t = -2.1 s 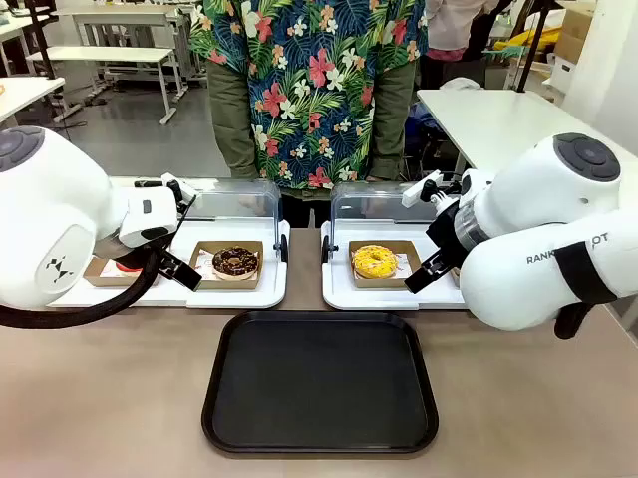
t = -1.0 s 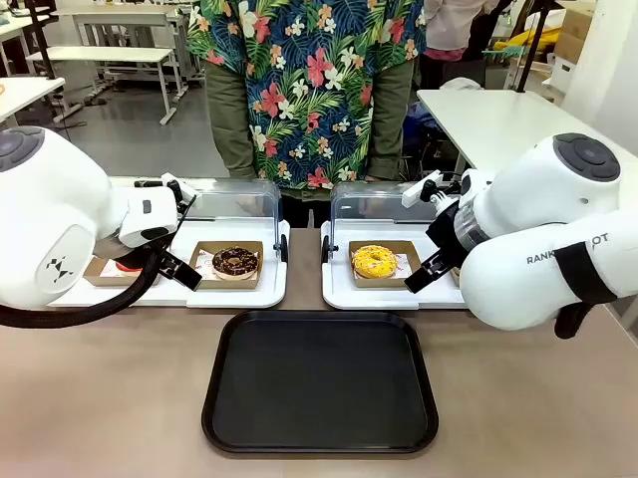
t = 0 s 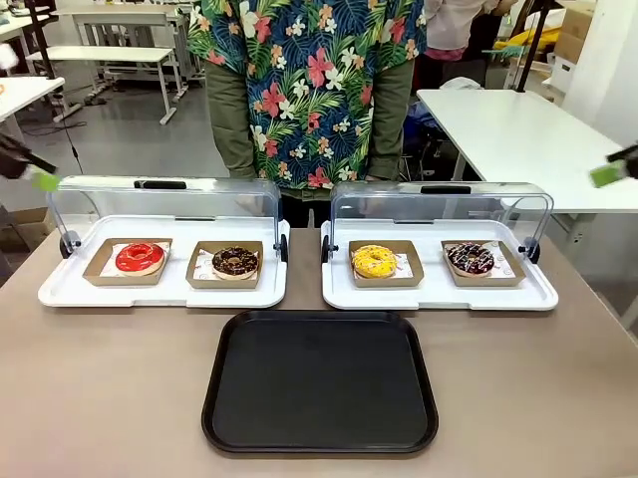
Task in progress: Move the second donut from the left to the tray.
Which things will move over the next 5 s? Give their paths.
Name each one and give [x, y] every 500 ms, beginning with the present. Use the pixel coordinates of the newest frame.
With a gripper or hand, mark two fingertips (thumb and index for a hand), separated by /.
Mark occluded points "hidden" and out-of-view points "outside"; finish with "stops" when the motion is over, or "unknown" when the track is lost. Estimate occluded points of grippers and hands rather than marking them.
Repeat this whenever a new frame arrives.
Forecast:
robot's left gripper: [61, 189]/[59, 174] [5, 199]/[21, 179] [21, 198]/[36, 176] stops
robot's right gripper: [607, 165]/[589, 179] outside outside outside outside stops

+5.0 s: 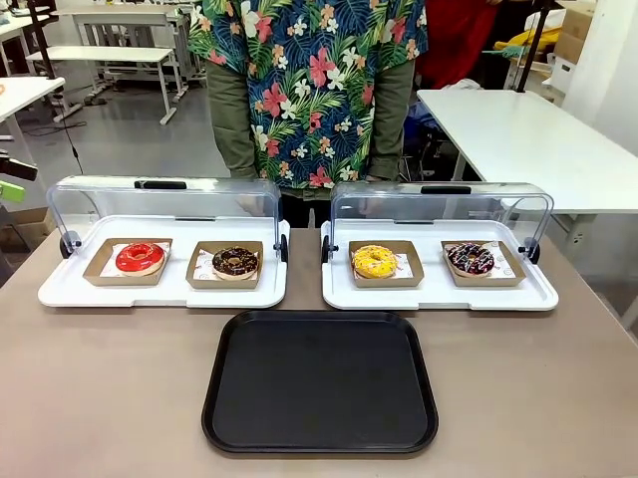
hand on the left: [260, 207]/[254, 215] [260, 207]/[254, 215] [260, 207]/[254, 215] [260, 207]/[254, 215] [260, 207]/[254, 215] [239, 152]/[237, 170] [233, 159]/[231, 183] [233, 160]/[232, 188] [231, 161]/[232, 189] [231, 159]/[232, 187] [235, 157]/[233, 187]
hand on the right: [361, 207]/[366, 216] [361, 207]/[366, 216] [361, 207]/[366, 216] [361, 207]/[366, 216] [361, 207]/[366, 216] [361, 207]/[366, 216] [360, 207]/[365, 216] [351, 203]/[356, 213] [341, 198]/[346, 209] [359, 204]/[364, 214] [380, 208]/[385, 217]
robot's left gripper: [22, 196]/[35, 174] [22, 196]/[35, 174] [22, 196]/[35, 174] [22, 196]/[35, 174] [22, 196]/[35, 174] [22, 196]/[35, 174] [22, 196]/[35, 174] [22, 196]/[35, 174] [22, 196]/[35, 174] [23, 196]/[36, 173] [83, 197]/[95, 165]

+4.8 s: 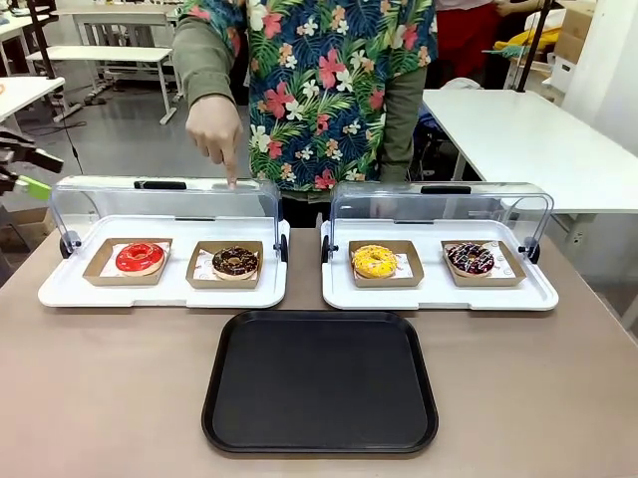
hand on the left: [234, 157]/[232, 186] [236, 155]/[233, 187] [234, 156]/[232, 187] [233, 156]/[232, 187] [233, 156]/[232, 187] [232, 156]/[232, 187] [232, 156]/[232, 187] [231, 156]/[232, 187] [231, 156]/[232, 187] [235, 163]/[235, 191] [243, 178]/[241, 199]
robot's left gripper: [51, 194]/[63, 167] [126, 225]/[140, 189] [166, 257]/[178, 216] [181, 274]/[194, 236] [194, 285]/[206, 248] [196, 286]/[207, 250] [196, 288]/[206, 253] [197, 289]/[207, 255] [200, 289]/[207, 265] [202, 281]/[204, 274] [202, 278]/[202, 278]

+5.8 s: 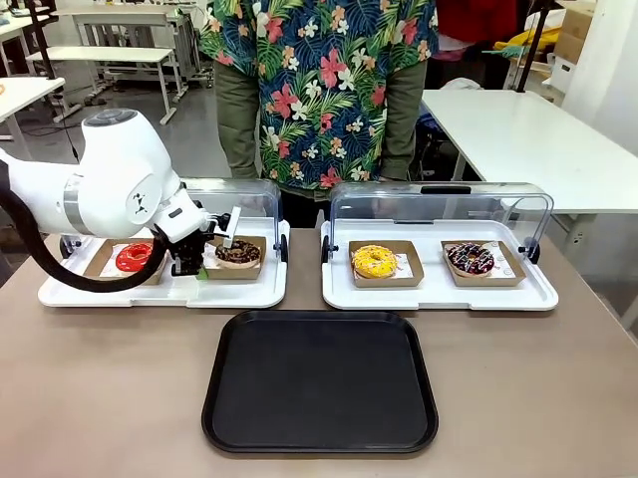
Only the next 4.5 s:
chocolate sprinkle donut in paper box: [230, 257] [224, 235] [232, 255] [270, 292] [308, 329] [324, 353] [324, 362] [323, 367] stops
robot's left gripper: [203, 276]/[203, 276] [195, 258]/[195, 257] [204, 285]/[205, 284] [249, 315]/[249, 314] [280, 364]/[280, 363] [292, 386]/[293, 385] [290, 403]/[290, 402] [285, 421]/[292, 381] [282, 413]/[290, 362] [276, 402]/[286, 344]

